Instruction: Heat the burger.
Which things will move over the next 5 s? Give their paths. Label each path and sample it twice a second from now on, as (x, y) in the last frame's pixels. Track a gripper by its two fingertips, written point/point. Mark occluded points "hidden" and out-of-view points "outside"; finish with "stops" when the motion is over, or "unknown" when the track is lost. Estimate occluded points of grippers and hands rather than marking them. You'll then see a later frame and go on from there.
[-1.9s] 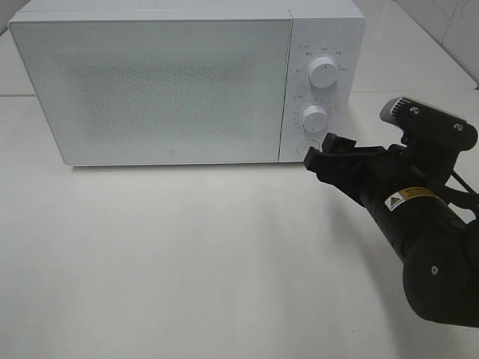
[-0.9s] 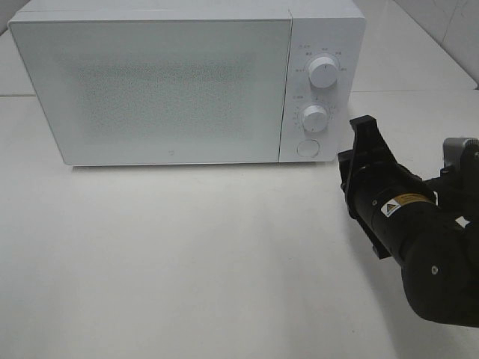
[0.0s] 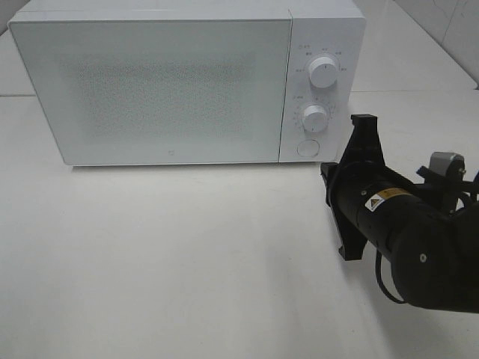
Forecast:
white microwave door: (159, 90) (159, 90) (159, 90) (159, 90) (159, 90) (159, 90) (155, 97) (139, 135) (93, 166) (77, 176) (76, 177)
right gripper: (338, 165)/(336, 172) (324, 155)/(323, 161) (318, 152)/(317, 157) (312, 149)/(311, 154) (309, 147)/(308, 152) (309, 146)/(308, 150) (307, 145)/(306, 150) (305, 146)/(305, 150) (307, 145)/(306, 150) (307, 142)/(307, 147) (306, 151)/(308, 157)

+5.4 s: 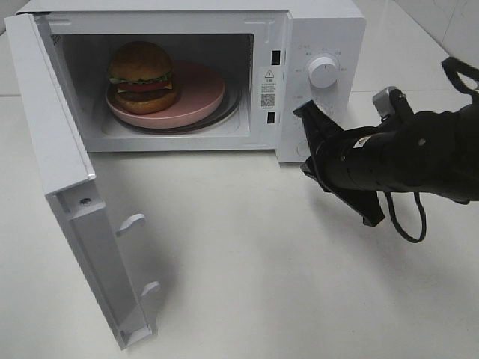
right gripper: (305, 161)/(308, 168) (290, 174)/(301, 187) (297, 184)/(310, 199) (329, 188)/(341, 196) (334, 183)/(359, 183) (319, 190)/(335, 161) (281, 188)/(287, 144) (243, 166)/(246, 128) (217, 154)/(218, 118) (199, 149)/(201, 112) (182, 144)/(184, 107)

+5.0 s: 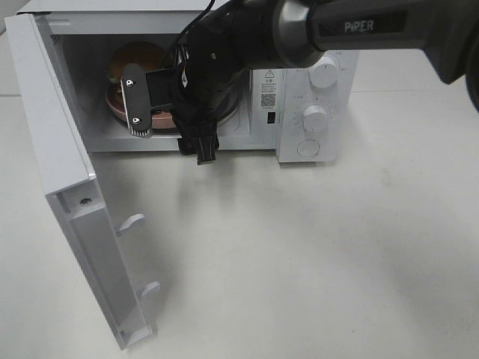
burger: (141, 78) (141, 78) (141, 78) (141, 78) (141, 78) (142, 79) (145, 84) (149, 91) (156, 105) (158, 115) (177, 119)
pink plate: (165, 95) (165, 95) (165, 95) (165, 95) (165, 96) (167, 99) (171, 104) (177, 108) (186, 119) (192, 128) (211, 133)
right gripper: (182, 144)/(184, 107) (172, 143)/(174, 106) (168, 142)/(171, 106) (174, 145)/(177, 108) (168, 148)/(171, 112) (166, 141)/(168, 120) (170, 137)/(171, 126) (177, 141)/(178, 129) (189, 155)/(189, 141) (202, 169)/(201, 155) (220, 178)/(220, 164)

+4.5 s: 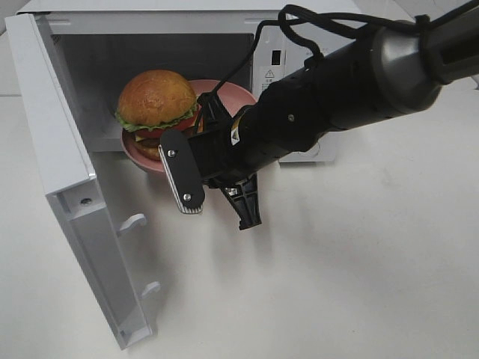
burger: (158, 115) (177, 119) (214, 129) (247, 137) (279, 152) (312, 159) (407, 139) (470, 132) hidden hidden hidden
pink plate: (192, 128) (211, 133) (250, 150) (286, 161) (320, 181) (356, 188) (433, 166) (478, 158) hidden hidden (478, 241)
right gripper: (202, 169)/(201, 155) (220, 178)/(220, 164) (260, 206)/(258, 190) (293, 233)/(289, 217) (328, 261)/(323, 244) (360, 267)/(355, 250) (434, 229)/(433, 213) (478, 222)/(478, 206) (478, 232)/(478, 217) (478, 243)/(478, 228) (478, 250)/(478, 235)

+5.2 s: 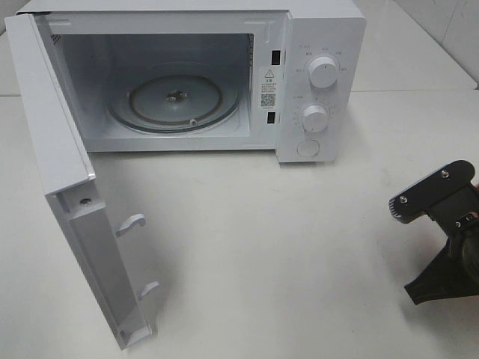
pink plate: (478, 241) (478, 257) (478, 260) stops
right gripper: (478, 253)/(478, 237) (472, 266)/(474, 249) (459, 265)/(467, 241) (447, 264)/(459, 233) (470, 254)/(473, 221) outside outside outside outside outside outside

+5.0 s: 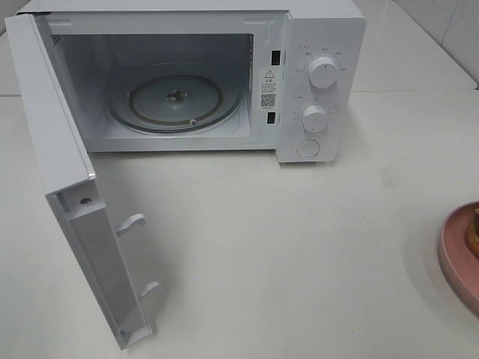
white microwave door: (76, 177) (76, 177) (76, 177) (76, 177) (76, 177) (76, 177) (76, 177) (92, 166) (133, 139) (148, 118) (156, 100)
left gripper: outside outside outside outside outside outside outside (28, 127)/(35, 166) (93, 122)/(106, 162) (149, 99)/(169, 133) (202, 72)/(231, 99)

